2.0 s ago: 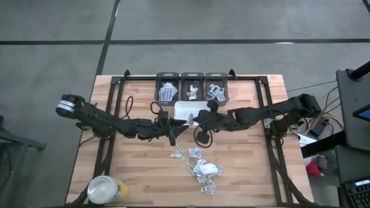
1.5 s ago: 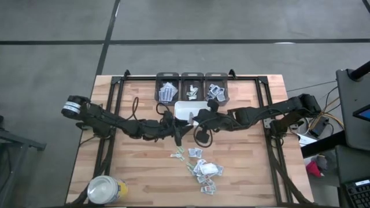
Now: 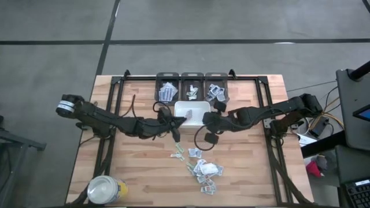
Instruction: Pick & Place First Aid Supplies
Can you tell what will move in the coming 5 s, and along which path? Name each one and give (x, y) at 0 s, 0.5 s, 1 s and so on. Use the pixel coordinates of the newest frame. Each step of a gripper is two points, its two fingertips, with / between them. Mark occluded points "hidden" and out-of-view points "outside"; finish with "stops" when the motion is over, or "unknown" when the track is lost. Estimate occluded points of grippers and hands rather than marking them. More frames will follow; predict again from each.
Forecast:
white and blue wipe packet: (188, 115) hidden hidden hidden hidden hidden hidden hidden (169, 92) hidden (168, 92)
robot's left gripper: (187, 118)/(187, 118) (170, 98)/(170, 98) (167, 92)/(167, 92) (168, 90)/(168, 90) (167, 89)/(167, 89) (168, 90)/(168, 90) (168, 90)/(168, 90) (167, 92)/(167, 94) (163, 91)/(164, 94) (171, 118)/(173, 121) (186, 151)/(187, 155)
robot's right gripper: (204, 122)/(205, 119) (213, 121)/(213, 119) (221, 122)/(221, 120) (224, 123)/(224, 122) (224, 122)/(224, 121) (224, 122)/(224, 121) (224, 122)/(224, 121) (224, 122)/(224, 121) (224, 123)/(224, 122) (224, 124)/(224, 123) (224, 130)/(224, 129)

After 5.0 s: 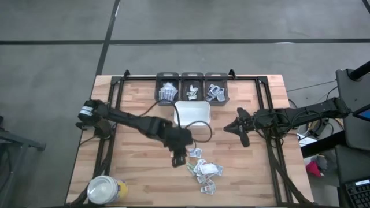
robot's left gripper: (186, 151)/(187, 155) (181, 156)/(182, 160) (169, 150)/(169, 153) (162, 145)/(162, 148) (160, 145)/(160, 148) (162, 139)/(161, 142) (151, 133)/(151, 137) (146, 130)/(146, 134) stops
robot's right gripper: (224, 130)/(224, 129) (221, 149)/(221, 147) (212, 165)/(212, 164) (212, 173)/(211, 171) (212, 180)/(212, 179) (211, 178)/(211, 177) (212, 179)/(212, 178) (215, 178)/(216, 177) (214, 178)/(215, 173) (211, 176)/(212, 170) (208, 177)/(210, 172)

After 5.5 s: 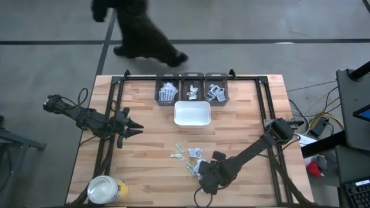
large blue-striped white packet: (205, 168) (205, 168) (204, 167) (200, 163) (184, 149) (173, 146) (161, 144) (156, 143) stops
robot's left gripper: (145, 130)/(145, 133) (145, 130)/(145, 133) (145, 130)/(145, 133) (145, 130)/(145, 134) (146, 132)/(145, 136) (149, 140)/(147, 144) (149, 136)/(147, 139) (152, 133)/(150, 137) (153, 138)/(150, 142) (151, 143)/(148, 147) (159, 144)/(156, 148)
robot's right gripper: (209, 175)/(210, 170) (209, 172)/(209, 172) (212, 171)/(212, 171) (209, 165)/(209, 165) (187, 152)/(187, 152) (166, 148)/(166, 148) (160, 140)/(160, 140) stops

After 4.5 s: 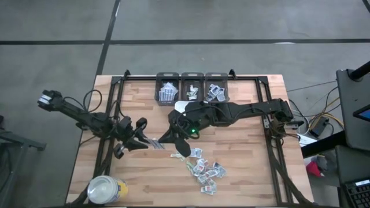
large blue-striped white packet: (156, 144) (156, 144) (156, 142) (162, 119) (167, 98) (169, 86) (168, 88) stops
robot's left gripper: (151, 143)/(148, 147) (159, 144)/(156, 148) (160, 142)/(160, 142) (166, 118)/(166, 118) (168, 96)/(168, 96) (173, 86)/(173, 86) (173, 82)/(173, 82) (170, 86)/(170, 86) (167, 86)/(170, 87) (161, 80)/(164, 82) (168, 100)/(170, 103)
robot's right gripper: (161, 141)/(161, 141) (161, 142)/(161, 142) (166, 145)/(166, 145) (189, 148)/(189, 148) (197, 137)/(197, 137) (215, 129)/(215, 129) (224, 128)/(224, 128) (225, 125)/(225, 125) (225, 125)/(225, 124) (225, 125)/(225, 125) (223, 128)/(223, 128)

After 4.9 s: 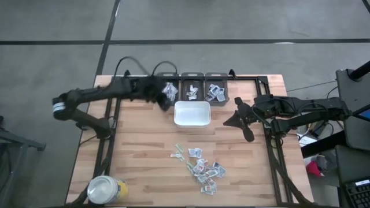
robot's left gripper: (166, 95)/(169, 97) (165, 118)/(166, 121) (162, 121)/(164, 125) (162, 121)/(163, 125) (158, 125)/(159, 129) (158, 132)/(159, 137) (160, 138)/(160, 143) stops
robot's right gripper: (224, 125)/(224, 125) (221, 147)/(221, 147) (219, 160)/(219, 160) (218, 163)/(218, 163) (217, 166)/(217, 166) (218, 167)/(218, 163) (216, 164)/(216, 161) (216, 163)/(217, 161) (220, 160)/(220, 159) (220, 154)/(220, 154) (218, 143)/(218, 143)

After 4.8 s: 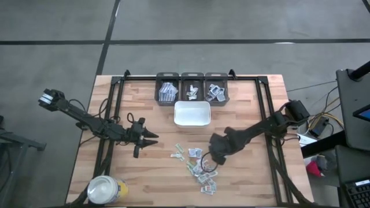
small blue and white packet: hidden hidden hidden (182, 126) (174, 116) (173, 115) (173, 115) (174, 115) (173, 107) (172, 99) (181, 92)
robot's left gripper: (158, 137)/(158, 142) (158, 137)/(158, 142) (159, 137)/(159, 141) (166, 131)/(166, 135) (165, 118)/(167, 123) (169, 114)/(171, 119) (173, 112)/(175, 116) (174, 113)/(174, 114) (173, 110)/(173, 110) (171, 98)/(171, 98) (168, 88)/(168, 88)
robot's right gripper: (219, 146)/(219, 146) (216, 138)/(216, 138) (194, 133)/(194, 133) (179, 118)/(179, 118) (174, 110)/(174, 110) (175, 109)/(175, 109) (174, 109)/(174, 109) (175, 110)/(175, 110) (182, 110)/(183, 107) (214, 102)/(215, 99) (221, 106)/(222, 105)

